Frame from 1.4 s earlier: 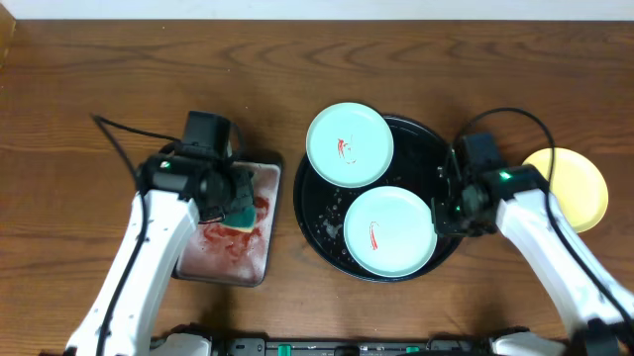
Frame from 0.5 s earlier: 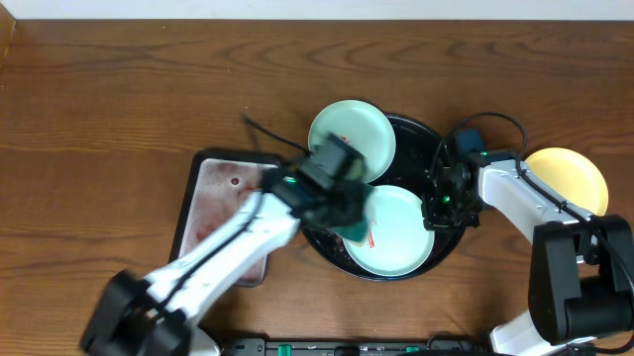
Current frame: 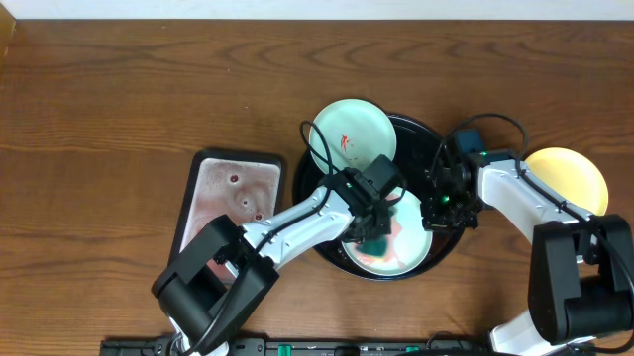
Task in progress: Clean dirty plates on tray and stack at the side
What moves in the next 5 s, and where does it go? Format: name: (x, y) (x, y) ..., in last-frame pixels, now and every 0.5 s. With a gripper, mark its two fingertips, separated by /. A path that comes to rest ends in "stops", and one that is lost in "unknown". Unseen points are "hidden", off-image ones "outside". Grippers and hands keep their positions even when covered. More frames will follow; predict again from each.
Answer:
mint green plate: (386, 230) (384, 228) (382, 227) (380, 225) (380, 223) (380, 222) (380, 221) (379, 221) (380, 221) (387, 212) (397, 198)
mint green plate: (353, 140) (356, 138) (360, 135) (364, 133) (369, 131) (373, 129) (376, 128) (376, 128) (374, 129) stops
green and yellow sponge: (373, 243) (367, 242) (361, 241) (360, 241) (365, 241) (369, 242) (363, 225) (333, 205) (253, 216) (236, 232) (240, 236)
robot's left gripper: (374, 232)/(376, 232) (380, 214)/(382, 213) (398, 224)/(400, 224) (334, 223)/(336, 222) (386, 213)/(388, 213) (394, 230)/(397, 230) (342, 212)/(344, 213) (331, 187)/(333, 187) (236, 207)/(239, 206) (222, 224)/(243, 213) (218, 226)/(252, 209)
robot's right gripper: (427, 227)/(427, 227) (423, 226)/(423, 226) (425, 226)/(425, 226) (416, 228)/(416, 228) (422, 226)/(422, 226) (423, 226)/(423, 226) (421, 228)/(421, 228) (421, 227)/(421, 227) (422, 227)/(422, 227) (431, 203)/(431, 203) (447, 189)/(447, 189)

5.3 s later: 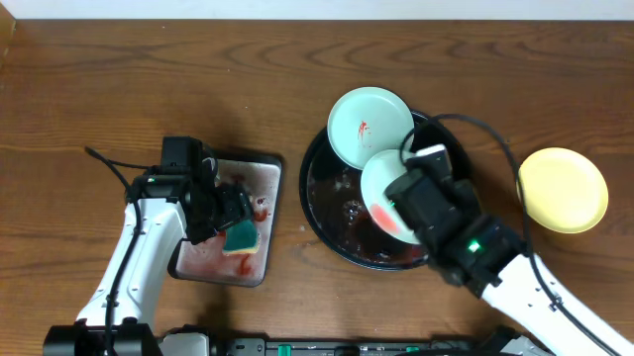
mint green plate: (402, 197) (394, 200) (390, 201) (389, 201) (390, 198) (390, 194) (390, 193) (389, 194) (384, 200) (388, 204) (396, 197)
robot's right gripper: (445, 187)/(445, 187) (426, 189)/(426, 189) (425, 189)/(425, 189) (426, 188)/(426, 188) (424, 184)/(424, 184) (421, 179)/(421, 179) (418, 180)/(418, 180) (418, 180)/(418, 180) (417, 187)/(417, 187) (417, 194)/(417, 194) (421, 191)/(421, 191)

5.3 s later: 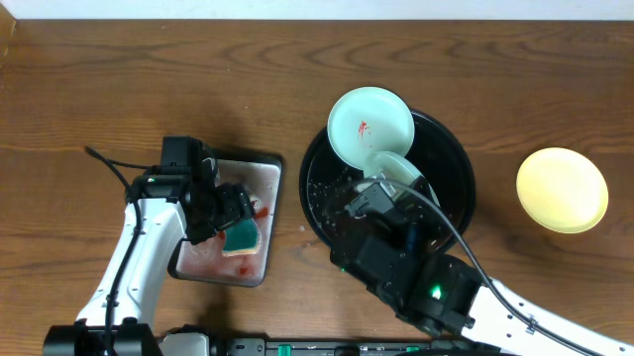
mint green plate: (401, 191) (403, 199) (402, 200) (430, 189) (516, 183) (572, 197) (566, 189) stops
mint green plate: (371, 129) (371, 129) (371, 129) (371, 129) (371, 129) (371, 129) (371, 129) (371, 130) (379, 142) (395, 166) (395, 171)
robot's right gripper: (422, 180)/(422, 180) (413, 183)/(413, 183) (412, 183)/(412, 183) (454, 193)/(454, 193) (592, 196)/(592, 196) (589, 198)/(603, 223) (429, 164)/(457, 162) (407, 142)/(427, 140) (419, 145)/(419, 145) (445, 200)/(445, 200) (434, 169)/(448, 169)

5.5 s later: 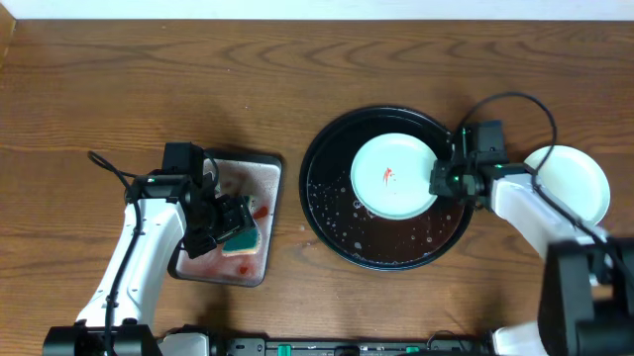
mint green plate: (394, 176) (393, 192) (391, 209) (390, 216) stops
green and yellow sponge: (241, 236) (241, 236) (242, 236) (241, 237) (240, 238) (238, 238) (238, 240) (239, 243) (239, 234) (241, 217) (327, 205)
robot's left gripper: (217, 243)/(252, 225) (224, 241)/(258, 225) (231, 229)/(249, 223) (228, 231)/(249, 224) (244, 238)/(246, 237) (228, 225)/(248, 217) (230, 219)/(233, 218) (220, 221)/(238, 215) (237, 236)/(239, 235) (239, 199)/(241, 199) (330, 189)/(332, 188)
robot's right gripper: (438, 179)/(438, 179) (431, 217)/(435, 219) (426, 184)/(441, 184) (425, 195)/(439, 195) (425, 195)/(439, 195) (425, 197)/(439, 197) (425, 197)/(439, 197) (425, 197)/(439, 197) (426, 197)/(440, 197) (429, 208)/(436, 209) (429, 216)/(429, 216)

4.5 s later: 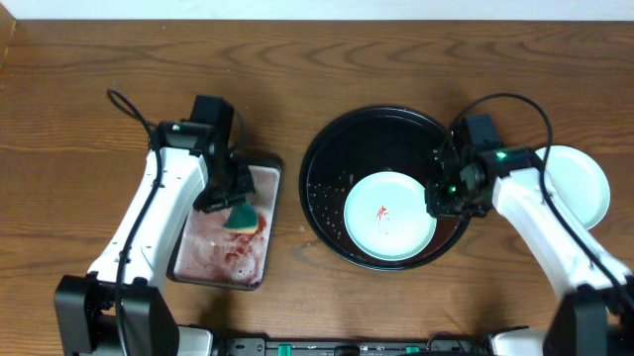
green and yellow sponge: (241, 217) (327, 205) (399, 232) (375, 232) (378, 219) (396, 229) (360, 220) (383, 218) (393, 232) (358, 219) (373, 212)
robot's left gripper: (239, 199)/(241, 199) (330, 189)/(332, 188) (403, 219)/(406, 218) (358, 219)/(360, 219) (385, 199)/(387, 199) (406, 219)/(408, 219) (340, 206)/(343, 206) (399, 201)/(401, 201) (390, 225)/(392, 224) (341, 197)/(343, 197) (365, 190)/(367, 190)
robot's right gripper: (429, 208)/(436, 209) (429, 216)/(429, 216) (429, 217)/(429, 217) (427, 221)/(427, 221) stops

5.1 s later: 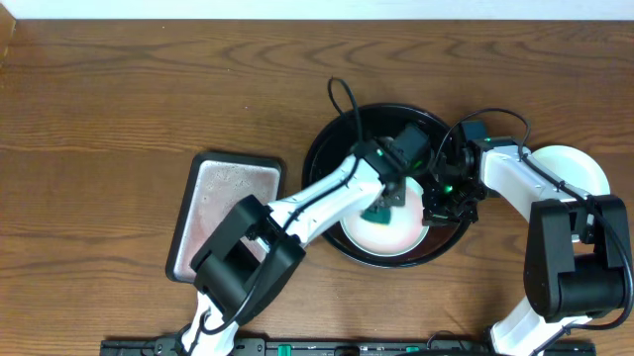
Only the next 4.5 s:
mint green plate: (384, 213) (384, 213) (383, 214) (393, 203) (406, 206) (400, 198) (394, 191) (396, 181) (405, 176) (411, 174)
green and yellow sponge: (376, 211) (373, 195) (357, 178) (248, 203) (235, 223) stops
robot's left gripper: (379, 196)/(381, 196) (356, 183)/(358, 183) (345, 167)/(347, 167) (240, 185)/(243, 185) (219, 206)/(239, 200) (210, 202)/(248, 191) stops
robot's right gripper: (426, 223)/(426, 223) (425, 223)/(425, 223) (426, 223)/(426, 223) (437, 201)/(437, 201) (451, 201)/(451, 201) (455, 177)/(455, 177) (436, 175)/(436, 175) (438, 173)/(438, 173) (443, 171)/(443, 171) (446, 169)/(446, 169)

